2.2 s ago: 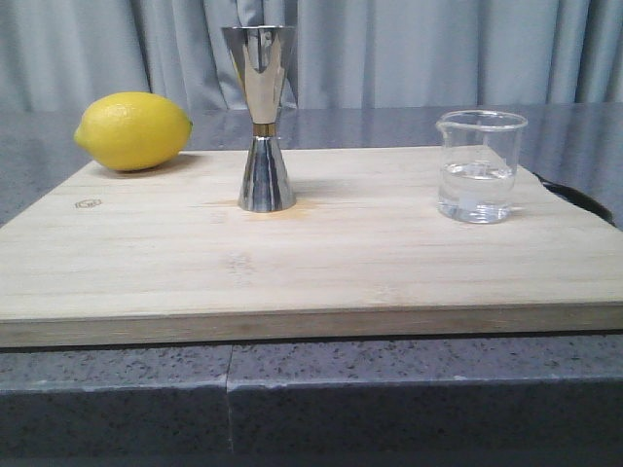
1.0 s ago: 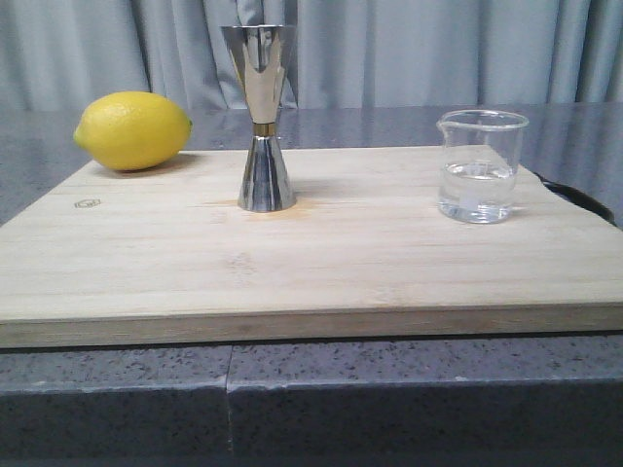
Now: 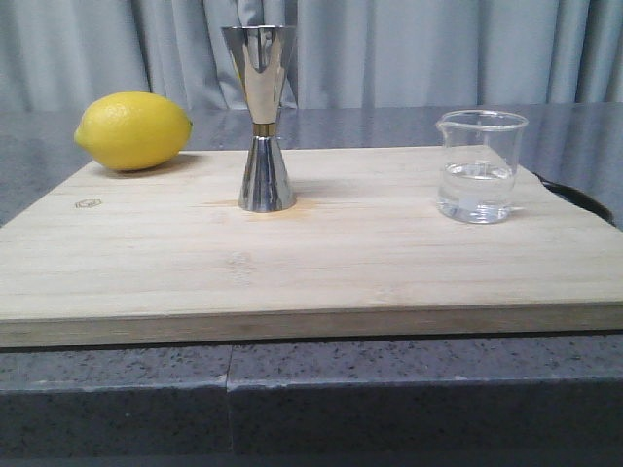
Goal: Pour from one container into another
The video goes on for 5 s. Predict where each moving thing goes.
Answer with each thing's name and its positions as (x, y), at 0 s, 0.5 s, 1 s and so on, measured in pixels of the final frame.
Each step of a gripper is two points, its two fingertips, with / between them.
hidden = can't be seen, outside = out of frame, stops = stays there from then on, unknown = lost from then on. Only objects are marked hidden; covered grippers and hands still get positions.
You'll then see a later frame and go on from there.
robot's left gripper: outside outside outside outside outside outside (33, 63)/(52, 55) (151, 115)/(156, 109) (248, 126)/(261, 130) (299, 127)/(314, 132) (306, 122)/(315, 125)

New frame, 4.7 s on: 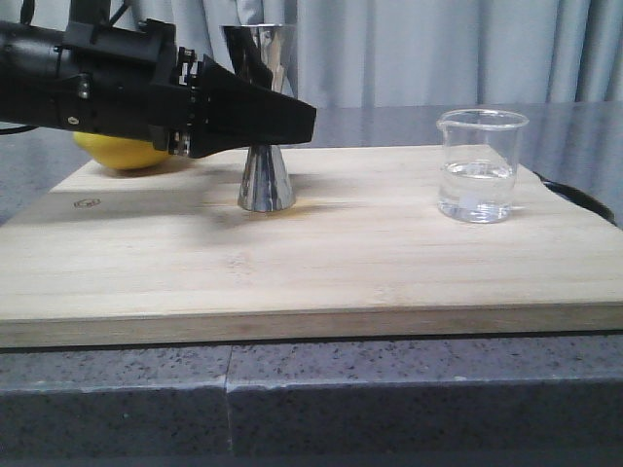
steel jigger with gold band: (263, 119) (264, 117) (262, 97) (260, 78) (259, 70) stops
robot's left gripper: (303, 121)/(318, 127) (308, 112)/(317, 115) (311, 85)/(319, 85) (308, 44)/(317, 43) stops
robot's right gripper: outside outside outside outside outside outside (512, 29)/(580, 21) (519, 119)/(591, 98) (451, 163)/(521, 137) (414, 169)/(483, 146) (412, 173)/(466, 155)

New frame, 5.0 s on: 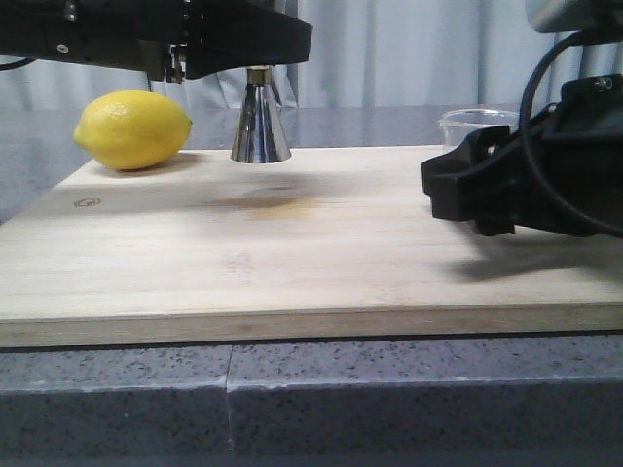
small glass beaker: (481, 166) (458, 93) hidden hidden hidden hidden hidden hidden hidden hidden hidden
robot's right gripper: (412, 173)/(466, 155) (411, 148)/(459, 134) outside outside outside outside outside outside outside outside outside

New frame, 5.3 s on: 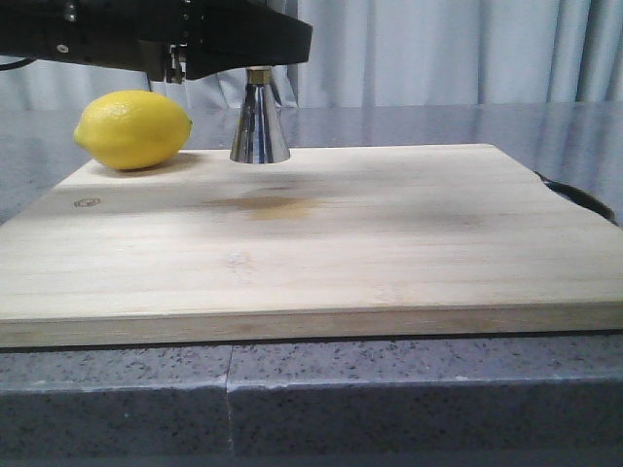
small glass beaker: hidden hidden hidden hidden hidden (505, 92) (498, 111) (487, 142) stops
robot's right gripper: outside outside outside outside outside (466, 76)/(507, 69) (443, 143)/(480, 132) (435, 159)/(473, 146) (443, 181)/(506, 159) (539, 142)/(621, 123) outside

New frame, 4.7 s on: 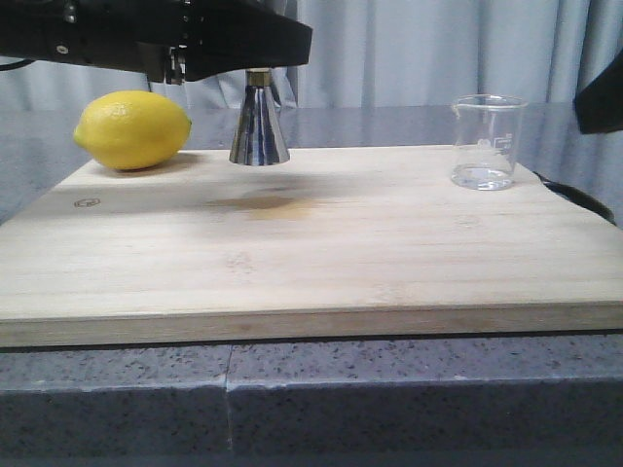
steel jigger with gold band: (257, 73) (258, 79) (258, 85) (259, 91) (260, 101) (261, 111) (262, 119) stops
robot's left gripper: (308, 47)/(317, 46) (308, 47)/(317, 46) (308, 50)/(317, 50) (309, 69)/(318, 69) (311, 103)/(320, 103) (309, 107)/(323, 110) (220, 72)/(241, 70) outside outside outside outside
robot's right gripper: (604, 105)/outside outside outside outside outside outside outside outside outside stops

